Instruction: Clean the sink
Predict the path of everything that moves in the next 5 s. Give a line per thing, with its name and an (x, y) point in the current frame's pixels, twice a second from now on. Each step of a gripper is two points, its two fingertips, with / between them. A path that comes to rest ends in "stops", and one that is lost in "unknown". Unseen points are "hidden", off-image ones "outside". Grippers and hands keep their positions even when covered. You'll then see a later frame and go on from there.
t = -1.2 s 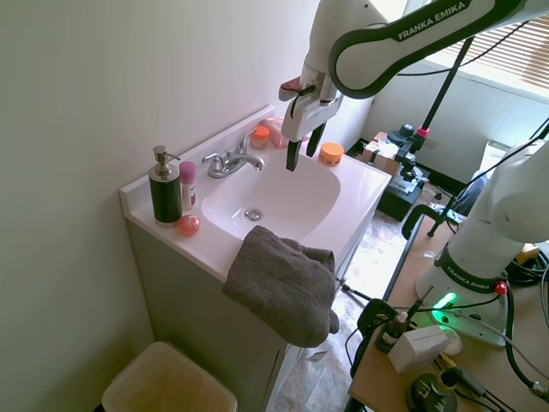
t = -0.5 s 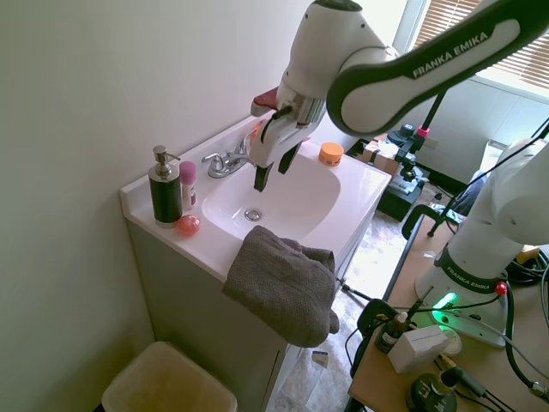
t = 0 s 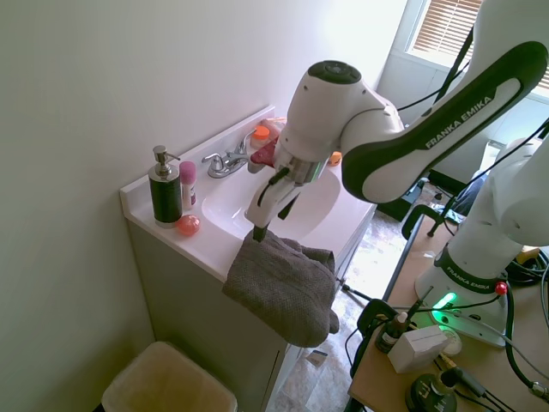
gray towel: (282, 284) (282, 284) (282, 284) (279, 272) (274, 258) (270, 245) (272, 240) (284, 229) (296, 217) (308, 206) (306, 202)
gripper: (282, 217)/(260, 238) (285, 244)/(264, 271) (281, 254)/(261, 280) (279, 255)/(261, 277) (272, 249)/(260, 258) (262, 231)/(255, 232) (265, 238)/(258, 240) (283, 232)/(278, 234) (296, 217)/(292, 220) (305, 201)/(301, 205) (301, 194)/(298, 198)

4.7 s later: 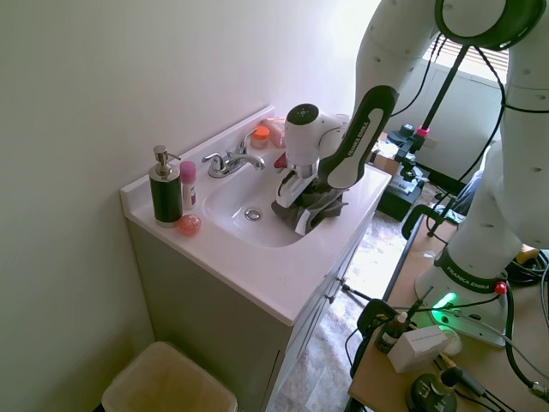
gray towel: (308, 205) (305, 201) (297, 204) (292, 206) (280, 216) (268, 224) (259, 228) (252, 228) (247, 227) (257, 244) (266, 260)
gripper: (304, 199)/(300, 203) (300, 192)/(297, 196) (289, 196)/(285, 200) (282, 198)/(278, 202) (270, 212)/(265, 215) (259, 226)/(254, 229) (251, 233)/(245, 235) (241, 233)/(234, 234) (240, 229)/(234, 230) (259, 243)/(254, 245) (264, 252)/(259, 256)

